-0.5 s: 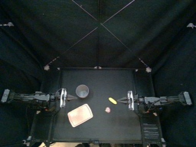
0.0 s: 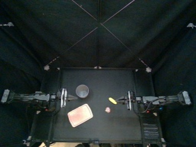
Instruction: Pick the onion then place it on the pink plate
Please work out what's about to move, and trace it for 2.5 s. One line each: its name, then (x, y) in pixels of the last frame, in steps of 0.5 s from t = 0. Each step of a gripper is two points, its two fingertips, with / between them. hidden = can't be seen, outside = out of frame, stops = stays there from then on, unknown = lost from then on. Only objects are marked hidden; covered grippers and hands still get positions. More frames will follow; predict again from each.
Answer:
right gripper: (115, 102)/(115, 100) (110, 106)/(112, 99) (109, 114)/(110, 106) (109, 113)/(111, 106) (111, 112)/(113, 105) (109, 112)/(113, 106)

